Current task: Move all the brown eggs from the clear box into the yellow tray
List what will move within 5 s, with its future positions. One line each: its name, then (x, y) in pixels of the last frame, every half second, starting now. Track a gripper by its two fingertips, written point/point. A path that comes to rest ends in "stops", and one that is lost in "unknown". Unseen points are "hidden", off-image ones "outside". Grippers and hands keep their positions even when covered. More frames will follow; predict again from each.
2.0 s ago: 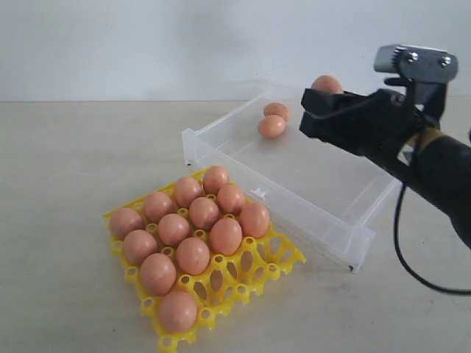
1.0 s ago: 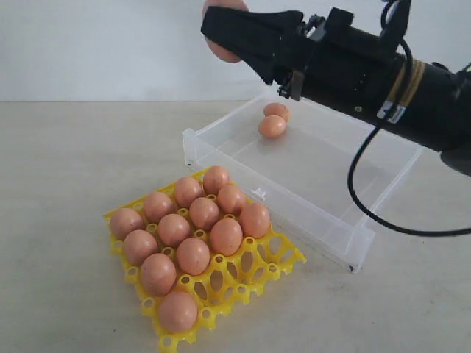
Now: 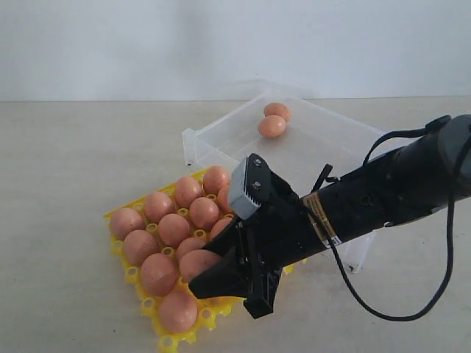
brown egg: (201, 268) (202, 271) (204, 279) (210, 288) stops
brown egg: (272, 126) (272, 126) (272, 126) (272, 126) (272, 126) (272, 126) (272, 126) (269, 127) (276, 148) stops
robot's right gripper: (194, 289)/(200, 262) (193, 288)/(201, 262) (190, 291)/(200, 257) (175, 232)/(184, 214) (315, 45)/(315, 45) (283, 119)/(283, 119) (254, 94)/(274, 88) (249, 117)/(271, 114) (254, 144)/(275, 138) (256, 148)/(277, 141) (258, 158)/(277, 152)

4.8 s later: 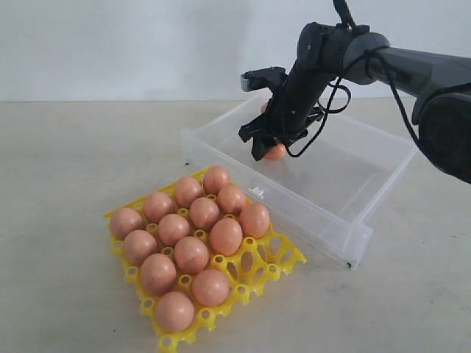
brown egg: (273, 148) (277, 145) (280, 46) (338, 78) (298, 133) (257, 188) (228, 235) (239, 247) (240, 250) (244, 266) (244, 266)
robot's right gripper: (257, 156)/(276, 150) (260, 149)/(280, 144) (260, 46)/(287, 44) (312, 85)/(342, 95) (199, 179)/(217, 170) (192, 221)/(210, 207) (215, 250)/(234, 231) (224, 259)/(243, 242) (223, 259)/(242, 242) (219, 260)/(244, 239) (231, 89)/(231, 89)

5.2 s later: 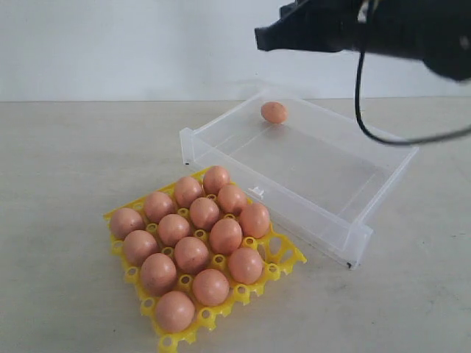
brown egg: (274, 113) (274, 113) (274, 113) (274, 112) (273, 112) (274, 116) (276, 135) (278, 140) (285, 123) (304, 82) (332, 56)
robot's right gripper: (288, 21)/(288, 20) (281, 101)/(282, 101) (260, 116)/(276, 107) (257, 112)/(273, 103) (258, 111)/(274, 101) (260, 115)/(275, 107) (264, 133)/(279, 126) (266, 152)/(282, 143) (270, 151)/(286, 142) (273, 47)/(296, 41) (338, 42)/(369, 40)

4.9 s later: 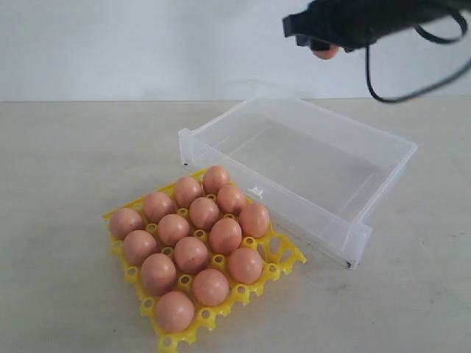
brown egg: (325, 45) (361, 103) (324, 153) (286, 203) (277, 220) (273, 221) (272, 227) (274, 239) (274, 246) stops
robot's right gripper: (307, 32)/(336, 29) (330, 79)/(354, 89) (219, 207)/(232, 196) (256, 222)/(275, 210) (253, 231)/(270, 215) (252, 228)/(269, 213) (250, 239)/(266, 221) (250, 245)/(272, 221) (249, 230)/(273, 211) (285, 35)/(320, 34) (381, 0)/outside

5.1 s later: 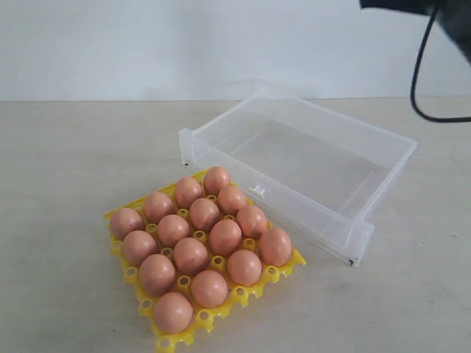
robot's right gripper: outside outside outside outside outside outside (453, 209)/(453, 208) outside outside outside outside

